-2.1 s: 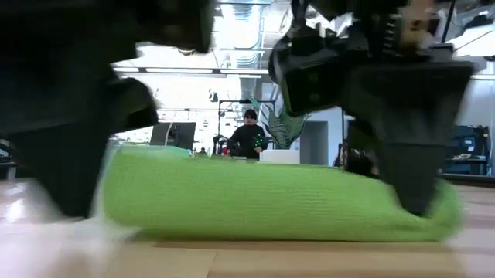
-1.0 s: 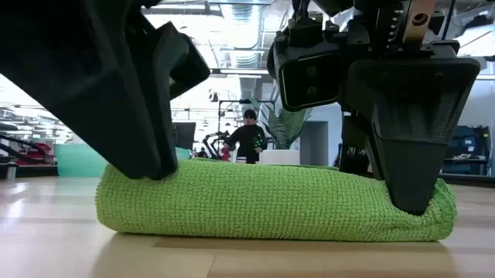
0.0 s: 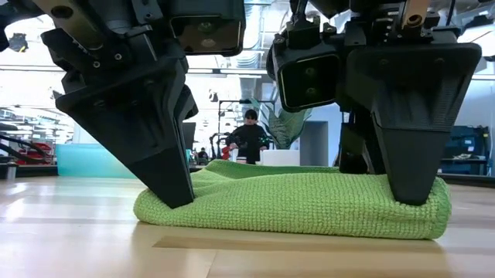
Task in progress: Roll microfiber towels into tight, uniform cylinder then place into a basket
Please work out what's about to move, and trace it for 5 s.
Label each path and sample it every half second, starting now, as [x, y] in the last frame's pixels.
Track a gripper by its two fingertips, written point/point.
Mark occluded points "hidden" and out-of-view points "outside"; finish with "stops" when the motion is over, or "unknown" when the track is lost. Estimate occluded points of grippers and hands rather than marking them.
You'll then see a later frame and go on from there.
green microfiber towel: [291, 200] [290, 198] [289, 195] [287, 195] [275, 196] [265, 195] stops
robot's left gripper: [185, 220]/[184, 221] [179, 224]/[178, 226] [178, 226]/[177, 227] [178, 226]/[178, 227] [179, 226]/[178, 227] [179, 226]/[178, 227] [186, 220]/[185, 221] [201, 192]/[193, 195] [194, 165]/[174, 168] [214, 142]/[198, 158] [206, 176]/[190, 200]
robot's right gripper: [432, 199]/[419, 217] [447, 162]/[417, 196] outside [407, 140]/[367, 141] [349, 194]/[345, 193] [336, 188]/[335, 187] [347, 215]/[346, 214] [349, 218]/[348, 217] stops

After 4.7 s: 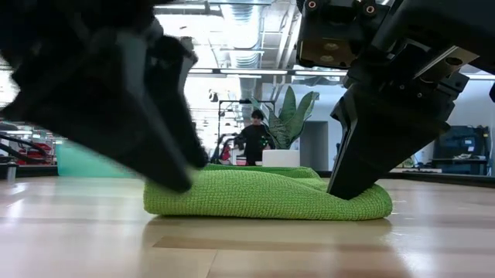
green microfiber towel: [263, 192] [263, 192] [265, 192] [277, 194] [286, 197] [293, 200] [300, 203] [303, 205] [303, 205] [303, 206] [293, 207]
robot's left gripper: [214, 160]/[201, 181] [209, 168]/[193, 193] [211, 166]/[188, 193] [201, 202]/[192, 224] [182, 232]/[180, 235] [177, 233]/[175, 234] [179, 233]/[178, 233] [187, 230]/[186, 230] [189, 229]/[188, 229] [190, 230]/[189, 230] [178, 234]/[176, 234]
robot's right gripper: [350, 219]/[349, 218] [351, 219]/[350, 219] [351, 219]/[350, 218] [354, 221]/[353, 220] [459, 245]/[450, 245] outside/[448, 210] outside/[445, 76] [476, 47]/[404, 60] [476, 184]/[389, 159] [468, 266]/[384, 223] [439, 265]/[428, 261]

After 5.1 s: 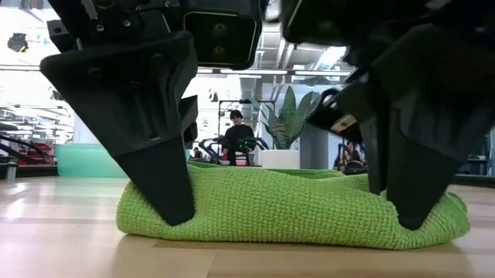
green microfiber towel: [290, 207] [255, 212] [224, 219] [255, 208] [236, 224] [241, 217] [247, 212] [256, 214] [266, 217] [277, 221] [282, 216]
robot's left gripper: [173, 236]/[171, 235] [35, 264]/[21, 263] outside [6, 264]/outside [37, 268]/[8, 267] outside outside [118, 175]/[91, 175] [136, 150]/[110, 147] [135, 222]/[122, 225] [128, 230]/[115, 233]
robot's right gripper: [453, 269]/[444, 267] outside [419, 217]/[415, 221] outside outside outside [491, 244]/[486, 249] [451, 229]/[447, 236] [466, 230]/[462, 234] [465, 226]/[456, 240] [459, 166]/[430, 234]

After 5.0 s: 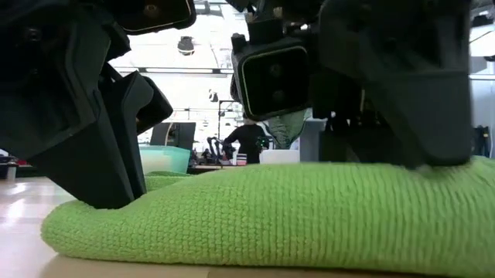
green microfiber towel: [282, 216] [288, 204] [288, 204] [267, 210] [262, 207] [267, 198] [274, 211] [265, 209] [261, 206] [261, 205] [244, 207]
robot's left gripper: [128, 230]/[115, 233] [125, 232]/[112, 235] [123, 233]/[114, 235] [123, 234]/[113, 235] [161, 143]/[154, 139] [225, 98]/[223, 90] [207, 219]/[204, 221] [166, 250]/[163, 253] [164, 253]/[161, 256] [168, 251]/[166, 255] [170, 251]/[167, 254]
robot's right gripper: [459, 166]/[430, 234] [493, 39]/[424, 92] outside/[462, 102] [359, 182]/[356, 183] [362, 209]/[359, 209] [356, 209]/[354, 209] [358, 211]/[356, 211] [356, 205]/[351, 208] [388, 46]/[375, 56] [452, 115]/[389, 116] [426, 236]/[342, 193]

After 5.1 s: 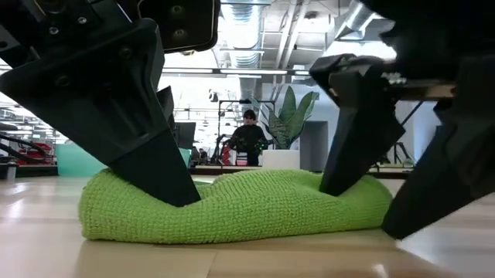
green microfiber towel: [240, 207] [244, 204] [243, 205] [236, 209] [229, 205] [226, 198] [227, 195] [227, 196] [225, 199] stops
robot's left gripper: [172, 250]/[169, 253] [172, 250]/[169, 254] [172, 250]/[169, 254] [172, 248]/[168, 252] [145, 134]/[133, 135] [176, 83]/[165, 83] [190, 133]/[148, 136] [164, 205]/[143, 226] [83, 261]/[71, 264] [12, 275]/outside [45, 269]/[33, 267]
robot's right gripper: [403, 233]/[333, 194] [447, 175]/[358, 153] [378, 193]/[325, 171] [385, 261]/[334, 228] [343, 243]/[333, 236] [336, 241]/[328, 235] [332, 240]/[324, 234] [339, 243]/[330, 237] outside [478, 172]/[463, 194] [391, 193]/[393, 208]

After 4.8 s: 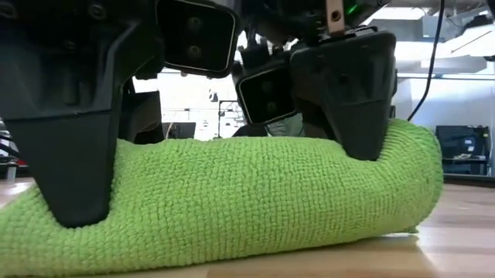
green microfiber towel: [220, 202] [230, 201] [237, 194] [238, 191] [235, 193] [234, 198] [235, 198] [235, 190] [235, 188] [234, 198] [231, 204]
robot's left gripper: [12, 275]/outside [91, 237]/[81, 235] [98, 240]/[63, 237] [24, 186]/outside [181, 85]/[137, 42] [164, 179]/[149, 180] [128, 233]/[111, 245] [120, 231]/[105, 241] [120, 231]/[105, 242] [117, 234]/[101, 244] [117, 234]/[100, 245]
robot's right gripper: [396, 165]/[394, 183] [381, 198]/[385, 212] [366, 197]/[370, 211] [360, 197]/[364, 210] [359, 195]/[363, 208] [352, 190]/[356, 204] [339, 186]/[349, 216] [343, 110]/[346, 163] [346, 21]/[314, 65] [290, 157]/[288, 157] [319, 212]/[319, 212]

